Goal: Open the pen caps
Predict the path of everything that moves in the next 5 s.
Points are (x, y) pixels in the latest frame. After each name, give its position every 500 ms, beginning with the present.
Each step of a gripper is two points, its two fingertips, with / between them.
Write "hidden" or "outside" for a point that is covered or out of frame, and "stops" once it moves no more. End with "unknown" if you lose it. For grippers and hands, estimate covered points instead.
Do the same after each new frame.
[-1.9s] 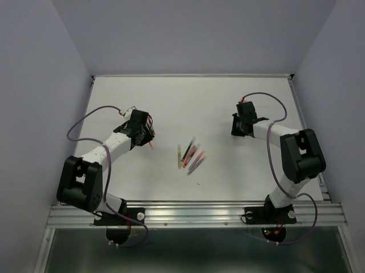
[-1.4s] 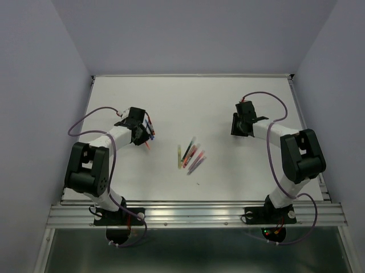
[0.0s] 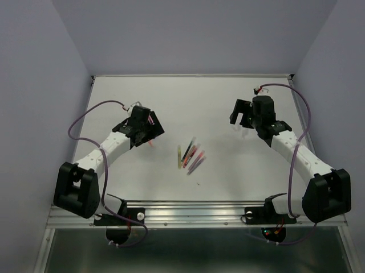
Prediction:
yellow pen: (179, 156) (179, 156) (179, 156) (178, 157) (176, 157) (178, 154) (190, 140) (195, 136) (197, 136) (197, 137) (194, 145)
clear cap of yellow pen: (179, 147) hidden hidden hidden hidden hidden (196, 125) (199, 123) (201, 122) hidden hidden
robot's left gripper: (145, 140)/(161, 132) (164, 152)/(181, 149) (165, 153)/(181, 152) (167, 155)/(180, 155) (175, 159)/(176, 159) (172, 155)/(174, 155) (191, 135)/(192, 135) (198, 134)/(199, 134) (198, 133)/(199, 133) (198, 134)/(199, 134) (193, 140)/(194, 140)
robot's right gripper: (231, 116)/(250, 119) (232, 117)/(250, 121) (233, 117)/(252, 121) (233, 118)/(252, 121) (233, 118)/(252, 122) (223, 121)/(240, 122) (207, 126)/(214, 121) (196, 127)/(201, 124) (192, 125)/(195, 124) (193, 123)/(194, 122) (195, 109)/(196, 110)

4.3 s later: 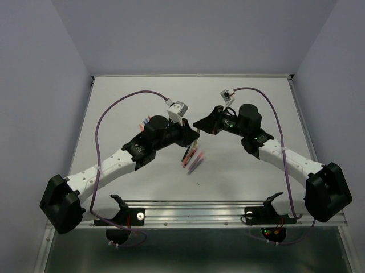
yellow pen: (197, 136) (196, 138) (189, 157) (166, 148) (143, 138) (141, 140) (141, 140) (143, 140) (143, 140) hidden hidden
robot's left gripper: (198, 133)/(199, 134) (197, 135)/(198, 135) (190, 158)/(191, 158) (164, 139)/(165, 139) (141, 139)/(142, 138) (140, 141)/(141, 140) (140, 141)/(141, 140) (137, 142)/(144, 137) (154, 133)/(170, 129) (176, 139)/(193, 143) (173, 142)/(189, 147)
robot's right gripper: (194, 122)/(194, 122) (194, 122)/(195, 122) (217, 82)/(218, 82) (225, 119)/(227, 119) (231, 134)/(233, 134) (231, 133)/(236, 133) (231, 130)/(238, 130) (231, 127)/(239, 127) (228, 121)/(247, 122) stops

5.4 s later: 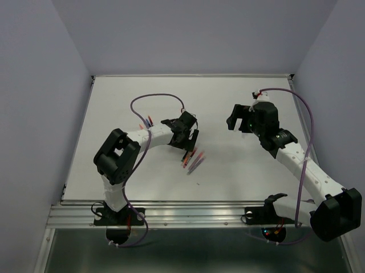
dark green pen: (188, 150) (188, 150) (185, 148) (187, 142) (194, 122) (198, 126) (202, 131) (205, 133) (204, 133) (201, 133) (183, 146)
clear cap of green pen: hidden hidden hidden hidden (199, 108) (203, 112) (208, 115) (210, 117) (209, 115) (207, 111) (216, 88)
robot's left gripper: (173, 144)/(189, 149) (176, 146)/(190, 151) (185, 148)/(187, 149) (186, 144)/(187, 144) (195, 126)/(196, 126) (202, 134)/(203, 135) (204, 132)/(205, 132) (206, 131)/(206, 131) (203, 130)/(210, 135) (208, 133)/(208, 133) (195, 155)/(196, 155)
robot's right gripper: (228, 119)/(247, 121) (228, 119)/(247, 121) (229, 119)/(247, 120) (228, 119)/(247, 120) (215, 119)/(229, 116) (205, 120)/(213, 115) (205, 118)/(209, 116) (206, 118)/(207, 117) (206, 118)/(207, 117) (206, 114)/(207, 114) (222, 78)/(224, 78)

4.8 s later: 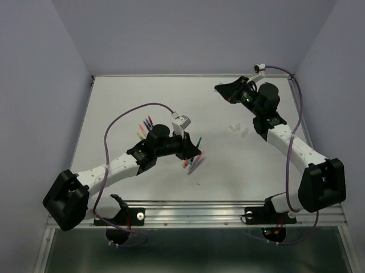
dark green pen: (196, 150) (164, 140) (144, 140) (139, 146) (142, 146) stops
clear cap of green pen: (216, 88) hidden hidden hidden (231, 135) stops
robot's left gripper: (200, 150)/(200, 151) (177, 140)/(178, 139) (143, 142)/(144, 141) (140, 147)/(141, 146) (138, 149)/(143, 144) (135, 147)/(149, 136) (169, 137)/(186, 139) (180, 139)/(196, 144) (180, 143)/(195, 148) (179, 145)/(194, 150) (181, 146)/(193, 151)
robot's right gripper: (215, 86)/(216, 86) (225, 107)/(226, 108) (228, 133)/(230, 134) (228, 135)/(234, 135) (224, 127)/(236, 127) (222, 123)/(240, 123) (219, 123)/(236, 122) stops

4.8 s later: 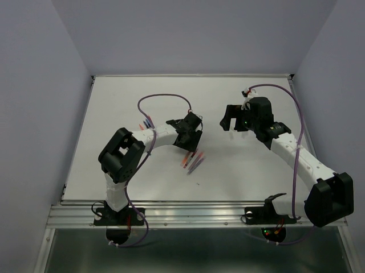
orange highlighter with grey barrel: (188, 155) (186, 155) (185, 153) (181, 124) (180, 112) (181, 109) (184, 108) (181, 105) (154, 89) (161, 102) (166, 115)
translucent orange cap: (183, 163) (182, 163) (181, 162) (183, 134) (185, 123) (187, 120) (188, 118) hidden (202, 141) hidden hidden
robot's left gripper: (181, 146)/(192, 150) (183, 149)/(190, 152) (186, 150)/(187, 150) (179, 121)/(181, 121) (177, 105)/(178, 105) (179, 104)/(180, 103) (179, 103)/(180, 102) (180, 101)/(181, 100) (148, 83)/(149, 83) (162, 103)/(163, 103) (168, 109)/(169, 110)
robot's right gripper: (219, 123)/(237, 122) (219, 123)/(237, 122) (219, 123)/(237, 122) (209, 126)/(222, 121) (188, 131)/(196, 125) (181, 123)/(184, 120) (183, 123)/(184, 122) (194, 133)/(195, 132) (203, 143)/(204, 142) (231, 140)/(233, 141) (235, 142)/(237, 142)

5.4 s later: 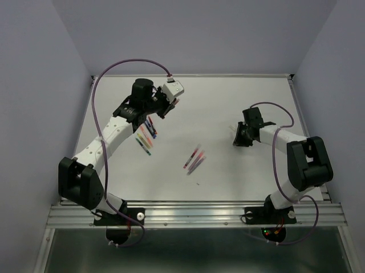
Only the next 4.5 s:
orange highlighter with grey barrel: (171, 107) hidden hidden hidden hidden hidden hidden hidden hidden (152, 130)
robot's left gripper: (174, 104)/(175, 105) (171, 106)/(171, 107) (168, 114)/(168, 115) (158, 124)/(157, 125) (155, 132)/(154, 132) (156, 130)/(153, 132) (157, 130)/(153, 134) (163, 124)/(156, 132) (179, 94)/(174, 113) (185, 79)/(197, 90)
robot's right gripper: (234, 143)/(238, 144) (232, 143)/(241, 145) (232, 122)/(250, 124) (233, 114)/(251, 117) (230, 114)/(248, 118) (230, 114)/(248, 118) (229, 113)/(247, 117) (229, 113)/(247, 117) (231, 116)/(248, 119) (236, 119)/(254, 122)

